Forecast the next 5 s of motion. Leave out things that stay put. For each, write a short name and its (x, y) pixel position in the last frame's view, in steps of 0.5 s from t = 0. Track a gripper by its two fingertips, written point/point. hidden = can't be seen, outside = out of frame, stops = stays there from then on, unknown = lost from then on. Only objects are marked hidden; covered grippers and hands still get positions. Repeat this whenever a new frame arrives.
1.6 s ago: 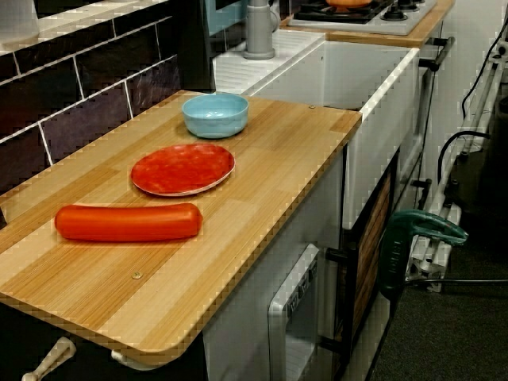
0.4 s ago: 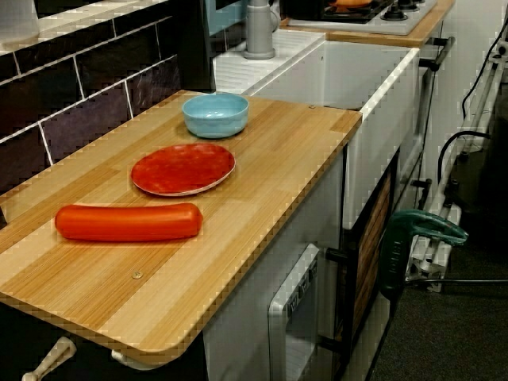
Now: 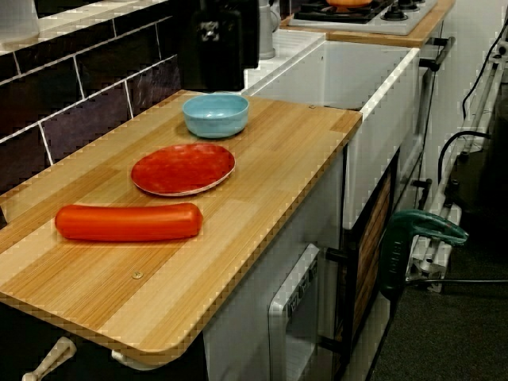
red toy sausage: (129, 222) (129, 222) (129, 222) (129, 222) (128, 223) (126, 226) (126, 227) (126, 227) (131, 218) (143, 195) (155, 172)
black robot gripper: (222, 89)/(242, 67) (175, 115)/(200, 93) (144, 138)/(172, 117) (137, 157)/(165, 137) (119, 188)/(147, 164) (83, 236)/(112, 203) (87, 240)/(111, 205) (88, 236)/(109, 201) (91, 229)/(110, 194) (107, 211)/(125, 177) (123, 193)/(140, 160)

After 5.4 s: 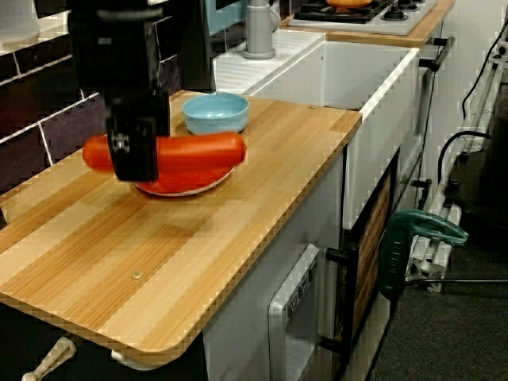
red toy sausage: (164, 153) (171, 135) (178, 116) (177, 120) (171, 140) (164, 159) (163, 163) stops
black robot gripper: (136, 179)/(152, 146) (145, 158)/(161, 129) (153, 136)/(169, 112) (161, 134)/(177, 112) (168, 146)/(185, 123) (176, 157)/(194, 134) (187, 129)/(207, 106) (210, 114)/(230, 96) (216, 106)/(234, 90) (212, 109)/(229, 93) (202, 120)/(218, 103)

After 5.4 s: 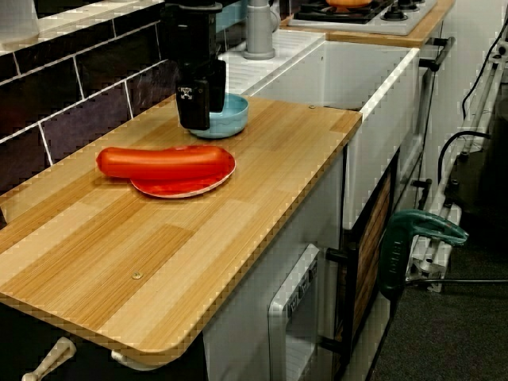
light blue bowl: (215, 115) (214, 116) (212, 118) (220, 114) (233, 107) (244, 101) (248, 100) (252, 98) (251, 107) (249, 119) (248, 130)
black robot gripper: (194, 128)/(210, 111) (196, 131)/(208, 115) (197, 135)/(206, 119) (205, 129)/(213, 114) (218, 116)/(226, 104) (229, 105)/(237, 95) (232, 103)/(241, 92) (236, 100)/(245, 89) (234, 109)/(244, 100) (231, 121)/(241, 113) (228, 133)/(238, 126)

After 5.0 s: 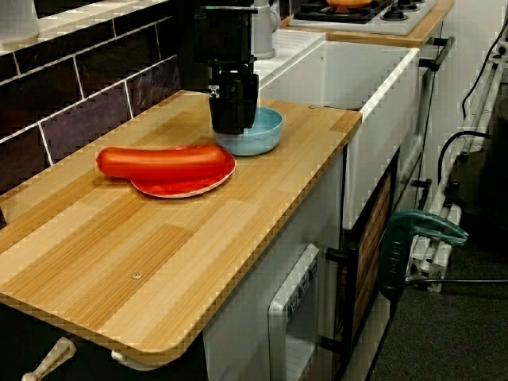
light blue bowl: (248, 130) (248, 130) (248, 130) (248, 130) (252, 127) (257, 122) (262, 118) (268, 113) (274, 107) (276, 104) (277, 103)
black robot gripper: (228, 133)/(238, 126) (226, 143)/(238, 134) (223, 154)/(238, 143) (221, 165)/(237, 151) (226, 161)/(242, 147) (232, 154)/(248, 141) (239, 146)/(254, 134) (245, 138)/(261, 127) (252, 130)/(268, 120) (257, 120)/(273, 110) (262, 109)/(278, 98)

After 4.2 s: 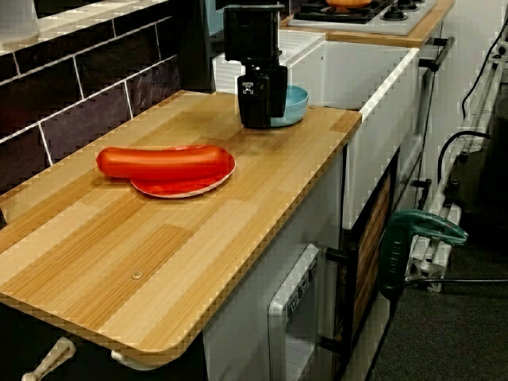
red toy sausage: (163, 163) (163, 163) (163, 163) (163, 163) (163, 163) (163, 163) (163, 163) (163, 163) (163, 163) (150, 167) (143, 169)
red plate: (183, 171) (183, 171) (183, 171) (183, 171) (183, 171) (183, 171) (183, 171) (183, 171) (183, 171) (169, 177) (160, 180)
light blue bowl: (276, 105) (276, 104) (277, 103) (277, 102) (278, 102) (279, 102) (276, 107) (266, 120) (257, 132) (248, 141) (243, 147)
black robot gripper: (255, 127)/(271, 117) (259, 116)/(275, 105) (263, 104)/(280, 93) (267, 93)/(284, 82) (266, 105)/(283, 88) (264, 123)/(281, 99) (257, 138)/(275, 110) (244, 148)/(262, 123) (230, 158)/(249, 135) (217, 164)/(236, 143) (204, 156)/(223, 135)

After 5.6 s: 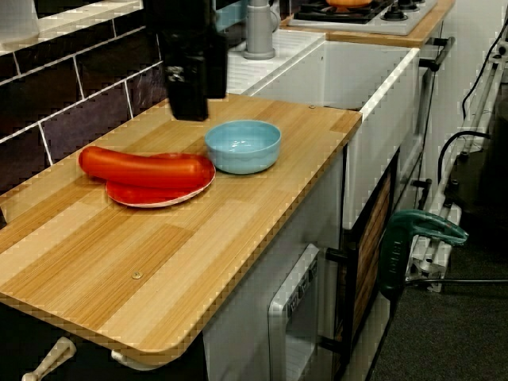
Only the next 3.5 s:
red toy sausage: (143, 169) (143, 169) (143, 169) (143, 169) (146, 166) (151, 163) (177, 135) (203, 109)
black robot gripper: (190, 119)/(210, 98) (175, 139)/(194, 117) (159, 159)/(179, 136) (144, 179)/(164, 156) (147, 178)/(165, 156) (155, 170)/(170, 151) (183, 144)/(198, 126) (210, 119)/(225, 102)

